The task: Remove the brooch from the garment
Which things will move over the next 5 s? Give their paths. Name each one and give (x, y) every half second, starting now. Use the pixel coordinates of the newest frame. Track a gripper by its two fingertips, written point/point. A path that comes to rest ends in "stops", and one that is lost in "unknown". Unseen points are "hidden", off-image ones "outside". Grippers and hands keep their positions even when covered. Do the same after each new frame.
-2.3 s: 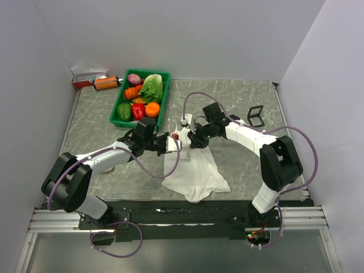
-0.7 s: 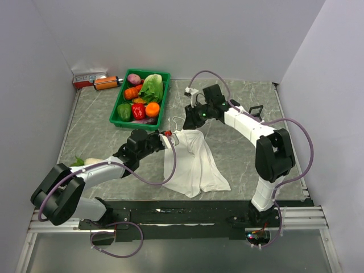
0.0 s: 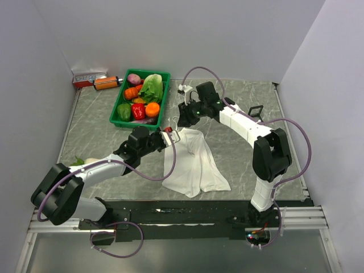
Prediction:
robot's left gripper: (173, 134)/(173, 134) (175, 135)/(175, 135) (173, 130)/(173, 130) (173, 120)/(173, 120) (174, 119)/(174, 119) (174, 121)/(174, 121) (177, 125)/(177, 125) (178, 125)/(178, 125) (175, 119)/(175, 119) (177, 131)/(177, 131) (182, 134)/(182, 134)
robot's right gripper: (178, 126)/(180, 124) (172, 131)/(175, 128) (188, 113)/(193, 110) (188, 127)/(192, 125) (182, 119)/(186, 117) (181, 119)/(186, 116) (181, 114)/(187, 111) (172, 116)/(178, 111) (194, 101)/(199, 98) (190, 119)/(191, 119) (184, 126)/(187, 126)

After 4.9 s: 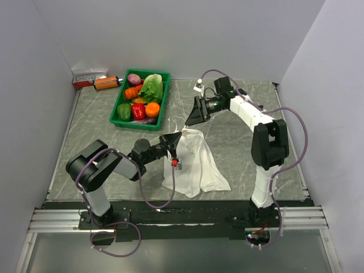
small silver brooch: (185, 134) (185, 134) (186, 133) (186, 132) (186, 131) (186, 131) (185, 131) (188, 125) (194, 107) (198, 88) (199, 93)
robot's left gripper: (182, 134)/(182, 134) (182, 134)/(182, 134) (183, 134)/(183, 134) (183, 132)/(183, 132) (183, 132)/(183, 132) (183, 132)/(183, 132) (183, 131)/(183, 131) (182, 131)/(182, 132) (154, 80)/(171, 95) (177, 93)/(191, 106) (190, 89)/(201, 101)
robot's right gripper: (185, 124)/(187, 125) (182, 128)/(185, 129) (181, 131)/(183, 132) (180, 130)/(181, 131) (183, 128)/(183, 130) (183, 128)/(183, 129) (183, 127)/(183, 129) (183, 128)/(183, 128) (192, 104)/(192, 104) (199, 84)/(199, 84) (199, 88)/(199, 88)

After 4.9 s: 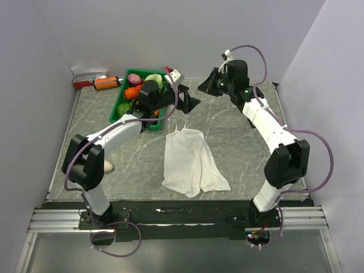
small silver brooch: (198, 93) (200, 92) (200, 92) (200, 95) (195, 98) (195, 104) (196, 109) stops
robot's left gripper: (189, 89)/(200, 101) (192, 87)/(205, 99) (190, 84)/(204, 94) (172, 77)/(189, 84) (177, 90)/(190, 98) (188, 103)/(191, 109) (191, 107)/(193, 110) (192, 108)/(193, 110) (193, 110)/(193, 110) stops
robot's right gripper: (199, 88)/(199, 88) (200, 87)/(200, 87) (200, 86)/(200, 86) (200, 89)/(200, 89) (197, 93)/(197, 93) (196, 102)/(196, 102) (195, 102)/(195, 102) (195, 104)/(195, 104) (195, 104)/(195, 104) (195, 104)/(197, 103) (199, 106)/(203, 103)

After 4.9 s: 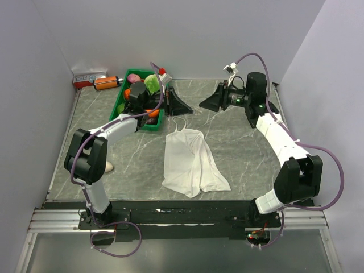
robot's right gripper: (199, 104)/(203, 102) (197, 113)/(199, 109) (196, 114)/(197, 111) (196, 112)/(197, 111) (196, 111)/(197, 111) (197, 108)/(198, 108) (200, 106)/(201, 106) (208, 92)/(211, 92) (203, 103)/(205, 100) (198, 108)/(199, 106) (194, 108)/(194, 108)

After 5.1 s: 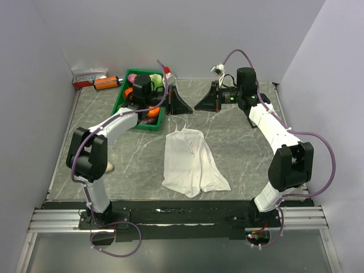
small silver brooch: (196, 111) hidden hidden hidden hidden hidden hidden (204, 98) (202, 100) stops
robot's left gripper: (192, 112)/(192, 112) (171, 96)/(175, 102) (158, 101)/(164, 108) (153, 109)/(159, 116) (153, 110)/(159, 117) (160, 109)/(164, 116) (183, 94)/(186, 101) (194, 99)/(196, 102) (196, 95)/(197, 99) (200, 98)/(200, 100) (200, 101)/(200, 101)
robot's right gripper: (194, 107)/(194, 107) (221, 102)/(221, 102) (253, 109)/(253, 109) (256, 113)/(256, 113) (257, 114)/(257, 114) (244, 117)/(244, 117) (212, 90)/(212, 90) (202, 93)/(202, 93) (202, 94)/(202, 94) stops

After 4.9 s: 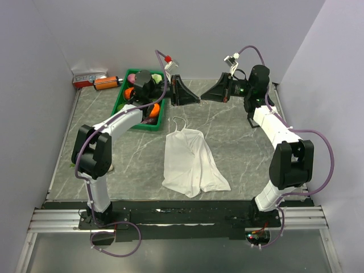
small silver brooch: (202, 102) (202, 102) (201, 102) (200, 102) (199, 103) (199, 102) (199, 103) (198, 102) (198, 99) (199, 96) (202, 93)
robot's right gripper: (200, 96)/(200, 96) (200, 96)/(200, 96) (199, 96)/(199, 96) (198, 96)/(198, 96) (203, 94)/(205, 88) (196, 110)/(197, 102) (197, 109)/(198, 106) (197, 108)/(198, 106) (197, 104)/(198, 104) (198, 100)/(199, 100) (201, 97)/(202, 97)

